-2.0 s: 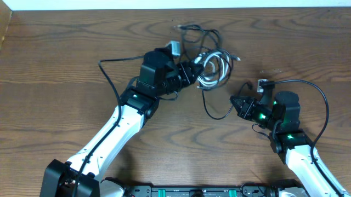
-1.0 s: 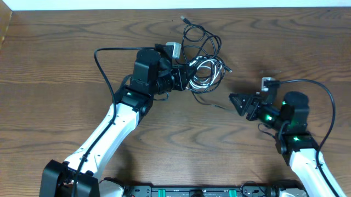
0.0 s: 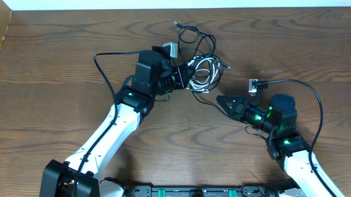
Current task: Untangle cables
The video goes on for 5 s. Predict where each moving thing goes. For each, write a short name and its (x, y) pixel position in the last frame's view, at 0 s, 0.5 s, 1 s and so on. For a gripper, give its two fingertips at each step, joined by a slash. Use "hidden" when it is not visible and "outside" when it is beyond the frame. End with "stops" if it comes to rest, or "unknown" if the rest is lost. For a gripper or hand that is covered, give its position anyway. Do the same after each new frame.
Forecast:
black cable: (203, 65) (209, 67) (210, 68) (211, 68) (212, 69) (212, 69) (212, 69) (214, 70) (220, 74) (214, 78) (206, 82)
white cable: (203, 73) (209, 77) (211, 77) (212, 78) (213, 78) (213, 78) (212, 78) (214, 80) (219, 86) (211, 88) (201, 90)
robot's left gripper: (194, 70)/(195, 70) (199, 73)/(200, 73) (204, 76)/(205, 76) (201, 74)/(203, 74) (206, 72)/(207, 72) (200, 72)/(201, 72) (199, 72)/(200, 72) (204, 76)/(205, 76) (210, 83)/(211, 83) (195, 71)/(197, 71) (192, 85)/(193, 86)
robot's right gripper: (217, 98)/(220, 100) (218, 94)/(221, 97) (217, 96)/(219, 99) (216, 92)/(217, 95) (216, 95)/(218, 98) (214, 98)/(215, 101) (215, 96)/(217, 100) (215, 96)/(217, 100) (218, 97)/(218, 97) (220, 102)/(220, 102) (234, 95)/(235, 96)

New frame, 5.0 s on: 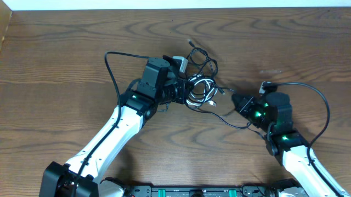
black cable: (206, 82) (218, 84) (215, 89) (204, 104) (204, 104) (204, 103) (204, 103) (204, 103) (205, 101) stops
white cable: (201, 90) (211, 92) (209, 95) (197, 103) (196, 102) (196, 102) (196, 102) (197, 101) (198, 98) (200, 96) (200, 96)
robot's left gripper: (192, 85)/(193, 86) (205, 89)/(206, 89) (202, 86)/(206, 89) (204, 82)/(207, 85) (173, 88)/(182, 89) (165, 117)/(174, 109) (176, 113)/(183, 105) (179, 113)/(184, 108) (177, 106)/(184, 99) (184, 105)/(191, 99) (182, 103)/(190, 97)
robot's right gripper: (234, 95)/(235, 96) (242, 89)/(248, 92) (242, 80)/(255, 85) (231, 93)/(242, 101) (232, 96)/(244, 104) (235, 94)/(248, 103) (235, 96)/(249, 105) (235, 99)/(250, 109) (235, 100)/(250, 109) (235, 101)/(249, 108) (215, 100)/(229, 102)

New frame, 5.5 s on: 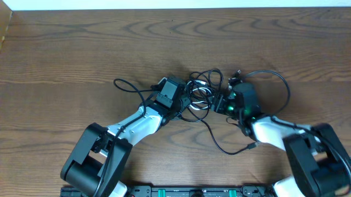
black cable: (207, 99) (208, 96) (208, 94) (208, 93) (207, 100) (206, 114) (215, 115) stops
white cable: (200, 95) (200, 93) (201, 92) (201, 91) (200, 98) (200, 112) (212, 113) (215, 114) stops
robot's left gripper: (182, 103)/(189, 97) (184, 101)/(191, 95) (184, 102)/(192, 96) (186, 95)/(193, 89) (185, 89)/(192, 83) (172, 83)/(179, 77) (165, 80)/(172, 75) (167, 79)/(174, 76) (135, 84)/(147, 79) (131, 89)/(143, 85) (130, 92)/(142, 87)
robot's right gripper: (206, 97)/(216, 100) (210, 97)/(212, 99) (210, 97)/(212, 99) (210, 97)/(213, 99) (208, 110)/(208, 110) (212, 124)/(212, 124) (230, 121)/(235, 123) (229, 104)/(240, 104) (195, 118)/(208, 111) (199, 113)/(210, 108) (208, 112)/(214, 110)

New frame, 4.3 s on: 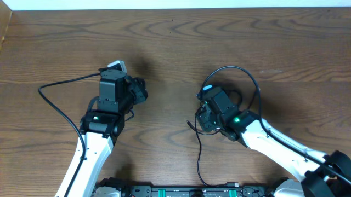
black cable: (217, 117) (217, 117) (218, 114) (216, 115) (196, 116) (198, 117) stops
white cable: (215, 114) (215, 114) (216, 112) (218, 113) (189, 111) (192, 114) stops
robot's left gripper: (131, 85)/(143, 81) (130, 92)/(142, 87) (130, 92)/(142, 87) (133, 92)/(145, 88) (142, 91)/(154, 88) (160, 96)/(170, 95) (173, 98)/(181, 97) (181, 100)/(190, 100) (185, 97)/(194, 95) (192, 102)/(199, 101) (193, 102)/(197, 101)
robot's right gripper: (197, 116)/(211, 109) (204, 110)/(212, 107) (209, 114)/(213, 113) (210, 112)/(210, 112) (198, 106)/(198, 106) stops

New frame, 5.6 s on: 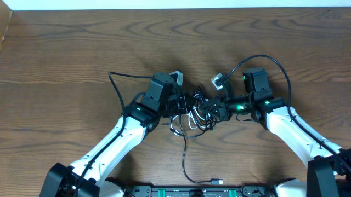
black cable: (201, 117) (200, 117) (200, 114) (203, 109) (208, 109) (216, 109) (216, 109) (216, 109) (216, 110) (217, 113) (218, 115)
white cable: (194, 114) (193, 114) (194, 111) (201, 107) (204, 107) (208, 107) (208, 107) (208, 107) (209, 107) (210, 110) (211, 114)
robot's left gripper: (192, 101)/(196, 101) (194, 101)/(195, 101) (174, 83)/(174, 83) (161, 73)/(162, 73) (170, 86)/(178, 85) (168, 86)/(177, 84) stops
robot's right gripper: (201, 107)/(201, 107) (201, 107)/(201, 107) (203, 106)/(203, 106) (223, 105)/(223, 105) (223, 102)/(229, 102) (235, 88)/(244, 89) (217, 104)/(221, 104) (215, 102)/(218, 103) (211, 105)/(211, 105) (221, 103)/(222, 103) (224, 108)/(226, 108)

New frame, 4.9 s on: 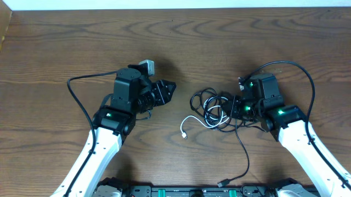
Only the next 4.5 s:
robot's right gripper: (222, 106)/(224, 107) (222, 113)/(225, 114) (214, 121)/(218, 122) (215, 124)/(217, 124) (226, 129)/(229, 130) (228, 118)/(233, 119) (225, 119)/(229, 120) (230, 112)/(236, 114) (226, 106)/(232, 109) (220, 107)/(228, 109)

